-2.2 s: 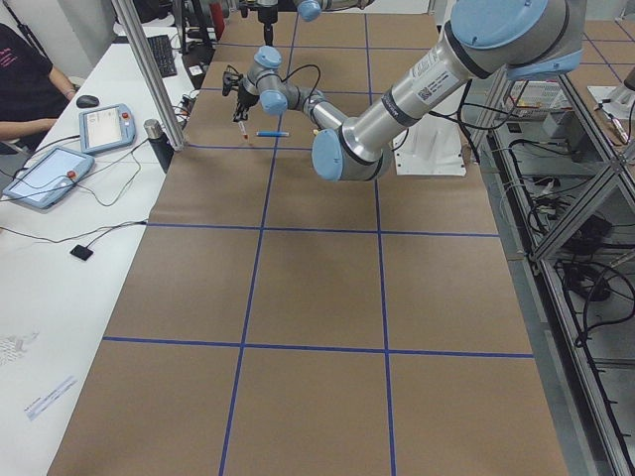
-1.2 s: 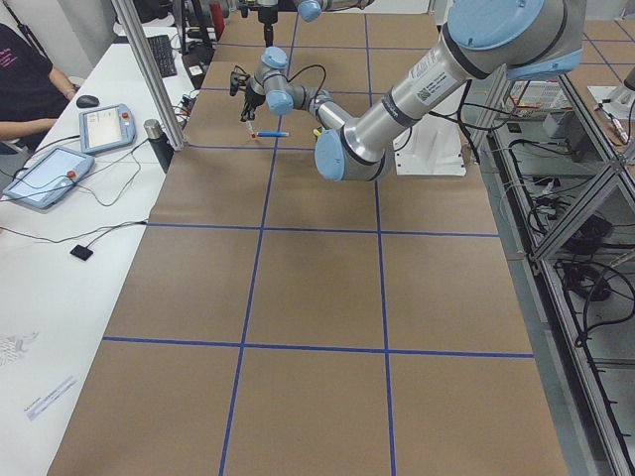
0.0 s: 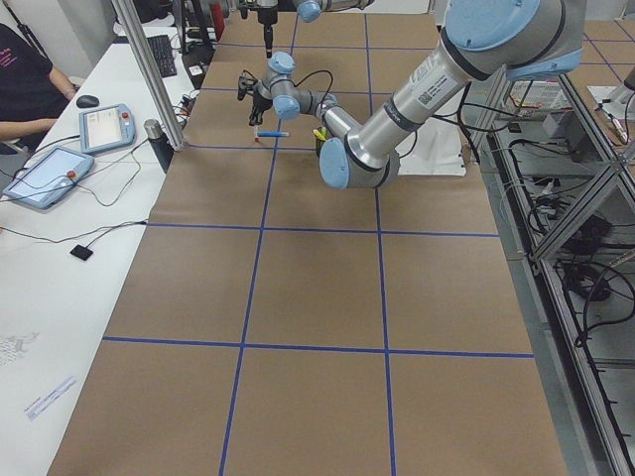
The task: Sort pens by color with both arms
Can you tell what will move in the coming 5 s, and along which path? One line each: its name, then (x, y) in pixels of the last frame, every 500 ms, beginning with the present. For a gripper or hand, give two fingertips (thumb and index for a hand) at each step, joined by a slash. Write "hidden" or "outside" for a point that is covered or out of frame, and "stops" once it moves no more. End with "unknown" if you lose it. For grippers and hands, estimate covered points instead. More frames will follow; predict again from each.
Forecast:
white marker with red cap: (256, 132) (265, 142) (271, 150) stops
robot's left gripper: (252, 125)/(253, 120) (262, 127)/(262, 118) (270, 127)/(271, 118) (266, 138)/(269, 129) (261, 159)/(266, 150) (262, 176)/(267, 167) stops
robot's right gripper: (270, 59)/(270, 50) (270, 59)/(269, 50) (271, 66)/(270, 57) (281, 83)/(279, 75) (294, 103)/(289, 97) (309, 117)/(302, 112) (324, 123)/(316, 119) (327, 125)/(320, 120) (326, 127)/(320, 123) stops

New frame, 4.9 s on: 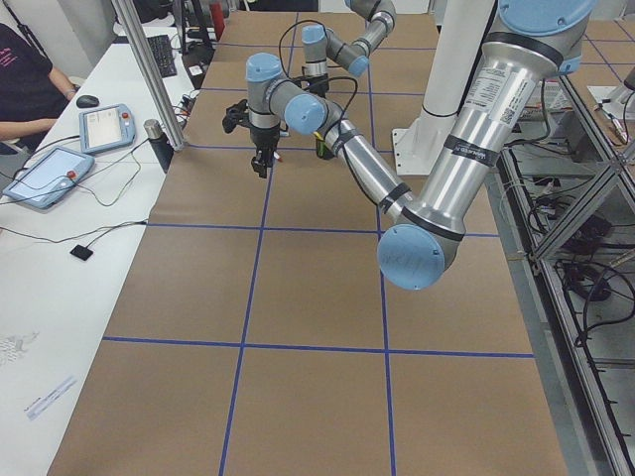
green highlighter pen: (323, 138) (323, 138) (323, 138) (323, 138) (323, 138) hidden hidden hidden hidden hidden (262, 150)
robot's right gripper: (324, 128)/(322, 126) (325, 129)/(323, 127) (326, 129)/(324, 127) (326, 129)/(325, 128) (326, 124)/(325, 123) (315, 107)/(314, 106) (301, 94)/(300, 94) (280, 98)/(281, 97) (265, 115)/(266, 114) (261, 130)/(263, 128) (265, 142)/(266, 140)

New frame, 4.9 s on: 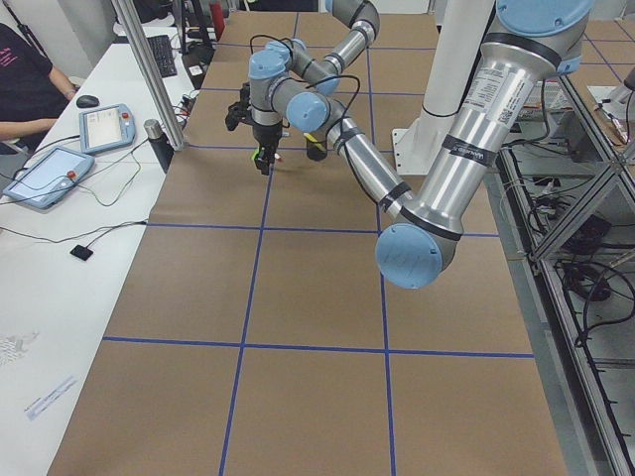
green highlighter pen: (261, 148) (269, 161) (272, 171) (271, 180) (269, 188) stops
robot's left gripper: (265, 175)/(271, 164) (265, 174)/(271, 163) (265, 174)/(271, 163) (270, 165)/(274, 154) (278, 153)/(279, 142) (290, 137)/(288, 127) (295, 133)/(293, 123) (300, 134)/(297, 125) (303, 133)/(300, 123) stops
robot's right gripper: (265, 141)/(266, 139) (265, 144)/(267, 141) (265, 143)/(269, 136) (272, 118)/(273, 108) (274, 85)/(272, 79) (269, 60)/(269, 54) (266, 34)/(265, 26) (268, 5)/outside outside stops

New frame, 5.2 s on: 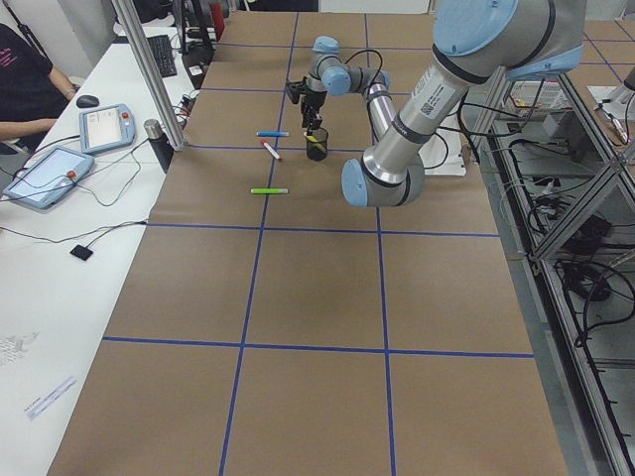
yellow highlighter pen: (315, 142) (315, 142) (315, 142) (315, 142) (316, 142) (318, 137) (321, 132) (315, 131) (294, 139) (272, 146) (261, 157)
robot's left gripper: (309, 136)/(304, 128) (311, 137)/(307, 129) (309, 138)/(306, 131) (306, 139)/(303, 133) (305, 139)/(303, 134) (305, 139)/(304, 136) (306, 135)/(305, 133) (310, 119)/(309, 116) (289, 109)/(288, 106) (255, 131)/(255, 128) (231, 162)/(232, 159)

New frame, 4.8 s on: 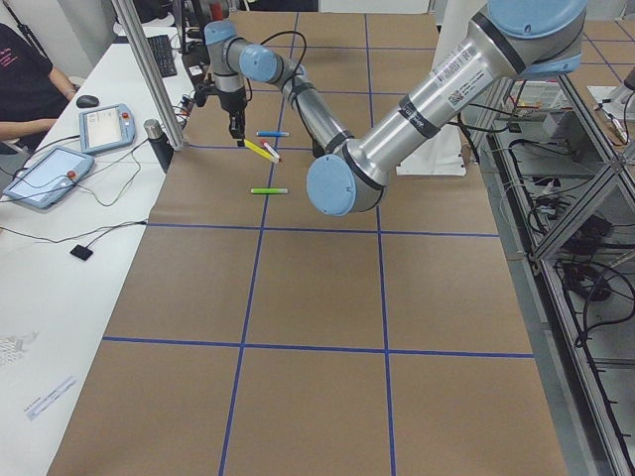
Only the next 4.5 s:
yellow highlighter pen: (260, 151) (262, 166) (265, 182) (267, 196) (265, 204) (263, 211) (263, 211) (263, 211) hidden hidden
human hand on the left: outside outside outside outside outside outside outside (49, 104)/(56, 108) (57, 107)/(65, 110) (65, 110)/(73, 112)
robot's left gripper: (240, 150)/(241, 147) (226, 173)/(227, 170) (241, 186)/(242, 183) (251, 194)/(252, 191) (247, 194)/(251, 184) (228, 182)/(237, 164) (235, 196)/(248, 174) (252, 243)/(269, 217) (263, 280)/(278, 251) (263, 309)/(280, 277)
robot's right gripper: outside outside outside outside outside outside outside (293, 3)/outside (298, 3)/outside (299, 3)/outside

